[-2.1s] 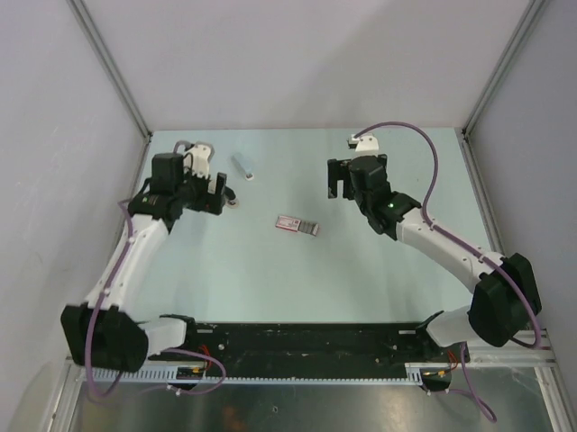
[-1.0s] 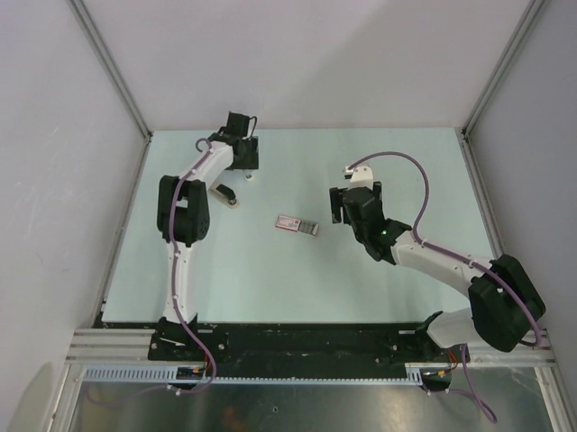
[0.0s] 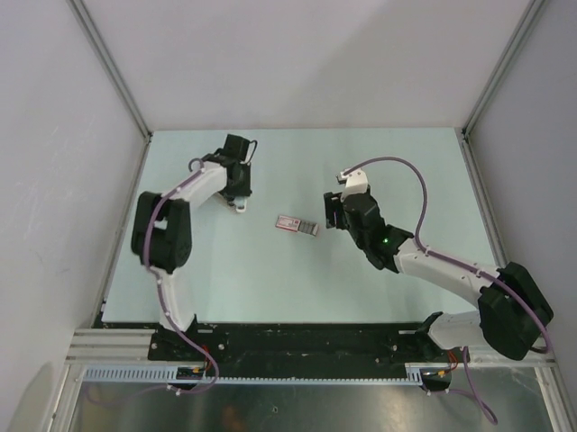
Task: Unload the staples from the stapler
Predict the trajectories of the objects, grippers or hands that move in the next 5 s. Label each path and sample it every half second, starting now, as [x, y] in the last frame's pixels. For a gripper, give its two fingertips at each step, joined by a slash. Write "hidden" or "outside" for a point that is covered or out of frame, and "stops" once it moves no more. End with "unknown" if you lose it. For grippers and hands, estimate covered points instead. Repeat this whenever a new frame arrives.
light blue stapler: [241, 198] [237, 230] [231, 248] [232, 251] [232, 251] hidden hidden hidden hidden hidden [216, 225]
robot's left gripper: [239, 195]/[246, 195] [231, 229]/[238, 230] [227, 250]/[234, 251] [227, 251]/[253, 253] [173, 203]/[200, 198] [170, 212]/[185, 209] [165, 222]/[188, 218] [162, 225]/[192, 221] [163, 225]/[193, 223] [187, 234]/[212, 240] [202, 238]/[216, 246]
robot's right gripper: [327, 207]/[348, 202] [314, 219]/[335, 211] [307, 227]/[328, 218] [285, 233]/[312, 222] [240, 243]/[269, 233] [219, 252]/[243, 243] [228, 253]/[245, 247] [231, 252]/[241, 249] [233, 253]/[242, 250] [230, 235]/[239, 234] [216, 230]/[225, 230]

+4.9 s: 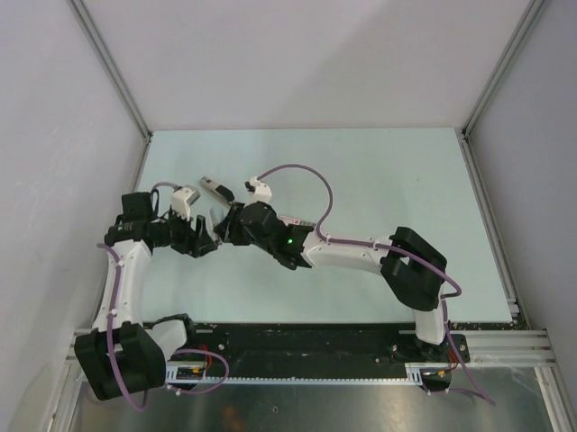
light blue stapler: [216, 225] [215, 225] [215, 224] [217, 230] [222, 237] [227, 240] [223, 234] [213, 233] [207, 241] stops
robot's left gripper: [201, 238]/[217, 246] [205, 240]/[216, 246] [205, 242]/[206, 243] [200, 242]/[201, 243] [193, 241]/[193, 242] [197, 242]/[198, 243] [201, 227]/[215, 243] [160, 189]/[191, 198] [153, 205]/[181, 204] [156, 212]/[183, 210] [157, 215]/[184, 213]
robot's right gripper: [217, 229]/[225, 229] [213, 230]/[221, 230] [212, 234]/[219, 235] [218, 243]/[225, 242] [226, 252]/[232, 249] [235, 260]/[240, 256] [227, 243]/[234, 239] [217, 241]/[224, 236] [210, 246]/[217, 241] [211, 249]/[229, 237] [221, 192]/[239, 182]

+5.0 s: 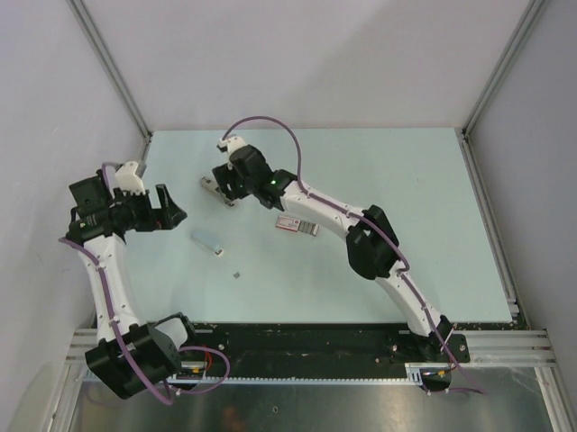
red and white staple box: [298, 225] [298, 225] [301, 232] [305, 238] [314, 239] [314, 240] [314, 241] [314, 243] [314, 248] stops
robot's right gripper: [223, 192]/[241, 182] [278, 210]/[292, 205] [286, 217]/[296, 215] [291, 230]/[301, 227] [294, 232]/[307, 228] [297, 221]/[308, 218] [304, 221]/[313, 219] [318, 228]/[326, 226] [320, 237]/[328, 235] [282, 208]/[304, 202] [229, 201]/[246, 188]

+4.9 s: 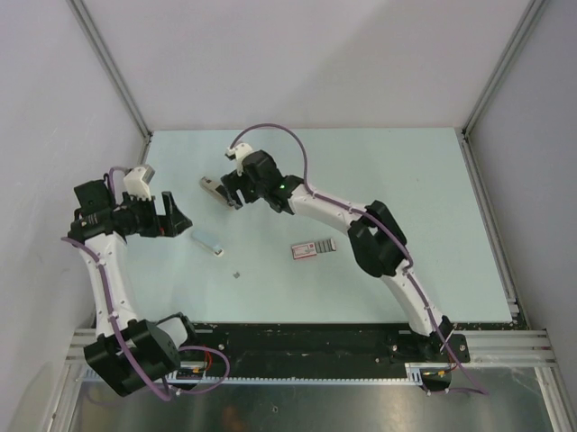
beige and black stapler: [219, 192] [219, 192] [219, 192] [219, 192] [256, 208] [260, 216] [261, 217] [261, 216] [265, 215] [264, 214] [265, 218]
robot's left gripper: [165, 221]/[190, 222] [167, 223]/[191, 222] [167, 223]/[191, 222] [166, 223]/[190, 222] [166, 226]/[191, 226] [164, 227]/[192, 229] [167, 228]/[194, 231] [172, 227]/[199, 232] [203, 226]/[225, 233] [243, 233]/[260, 242] [247, 227]/[262, 234]
robot's right gripper: [232, 197]/[251, 184] [228, 206]/[242, 195] [222, 202]/[233, 194] [225, 199]/[230, 195] [261, 218]/[268, 214] [264, 228]/[274, 221] [261, 221]/[271, 214] [265, 221]/[271, 217] [269, 219]/[276, 216] [264, 207]/[271, 206] [266, 218]/[274, 216]

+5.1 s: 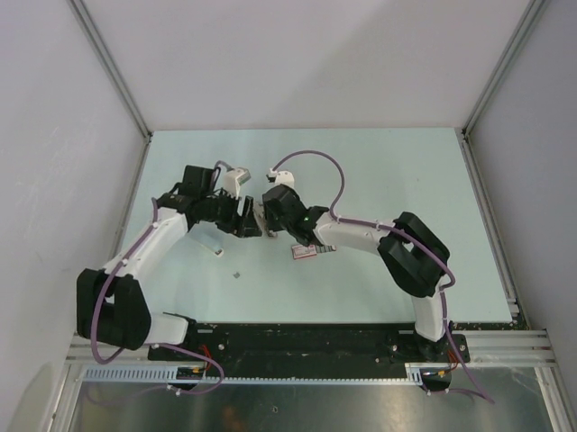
beige and black stapler: [265, 220] [266, 222] [267, 225] [269, 223] [269, 206] [268, 203] [266, 203] [267, 200] [273, 203] [283, 210] [287, 221]
robot's left gripper: [246, 226]/[261, 232] [235, 214]/[252, 222] [232, 215]/[250, 225] [229, 219]/[248, 229] [240, 230]/[257, 238] [249, 226]/[267, 236] [253, 227]/[265, 235] [256, 228]/[258, 230] [246, 226]/[248, 228] [245, 219]/[247, 221] [243, 221]/[245, 223]
robot's right gripper: [266, 219]/[274, 217] [268, 232]/[275, 230] [262, 233]/[275, 229] [267, 231]/[274, 229] [269, 211]/[277, 210] [266, 212]/[273, 213] [262, 213]/[269, 215] [265, 213]/[271, 215] [273, 221]/[279, 222] [282, 234]/[288, 233] [289, 243]/[294, 242]

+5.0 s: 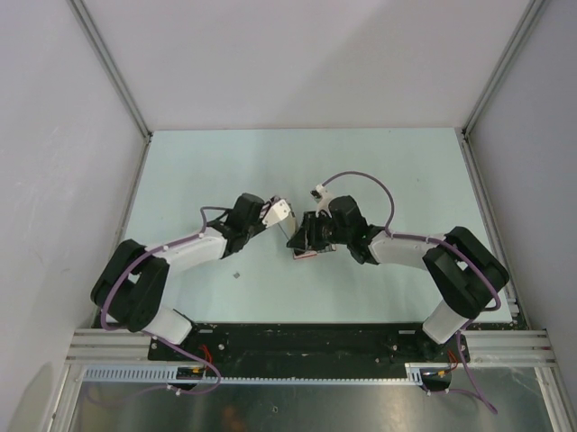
beige and black stapler: [288, 220] [285, 223] [286, 222] [291, 200] [291, 189] [284, 207] stops
robot's left gripper: [243, 221]/[245, 223] [241, 223]/[242, 225] [241, 224]/[242, 226] [266, 223]/[275, 238] [215, 198]/[237, 212] [203, 208]/[228, 224] [225, 226]/[245, 248] [228, 229]/[247, 252] stops
robot's right gripper: [289, 243]/[294, 242] [294, 248]/[299, 247] [295, 248]/[300, 247] [288, 212]/[293, 212] [292, 199]/[299, 198] [283, 213]/[290, 211] [290, 209]/[307, 205] [309, 220]/[324, 218] [322, 234]/[332, 233] [322, 244]/[332, 243] [323, 231]/[334, 230]

